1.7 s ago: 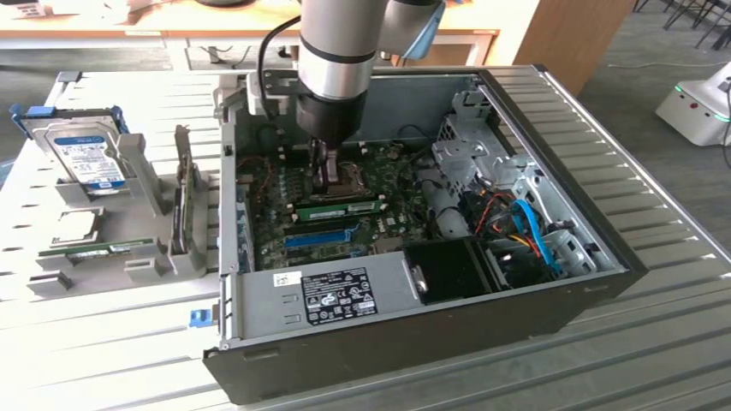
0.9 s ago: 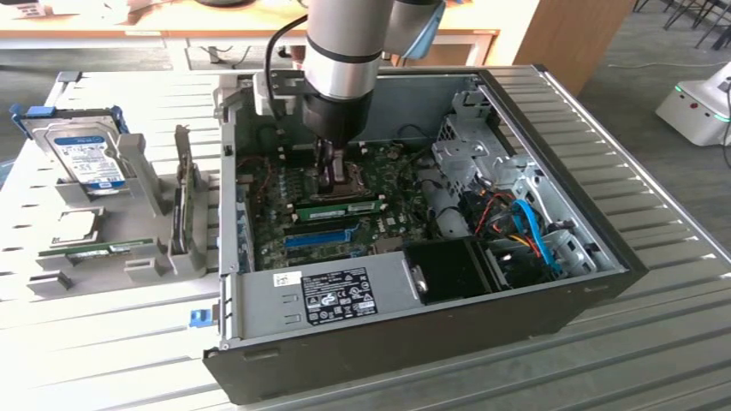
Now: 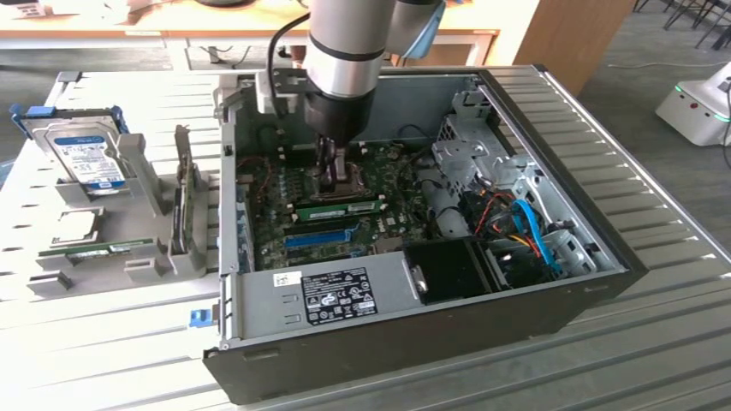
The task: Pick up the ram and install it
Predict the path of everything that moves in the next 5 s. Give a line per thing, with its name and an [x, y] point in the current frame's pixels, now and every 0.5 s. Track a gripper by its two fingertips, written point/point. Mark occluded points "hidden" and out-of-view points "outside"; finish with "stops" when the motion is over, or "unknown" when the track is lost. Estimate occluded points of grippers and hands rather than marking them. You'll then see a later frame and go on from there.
black two-finger gripper: [327, 192]/[327, 188] [329, 188]/[329, 185] [331, 185]/[331, 182] [333, 182]/[333, 178] [336, 176]/[336, 173] [339, 171]/[339, 168] [341, 166]/[341, 163] [343, 162]/[343, 159] [345, 159]/[345, 155] stops

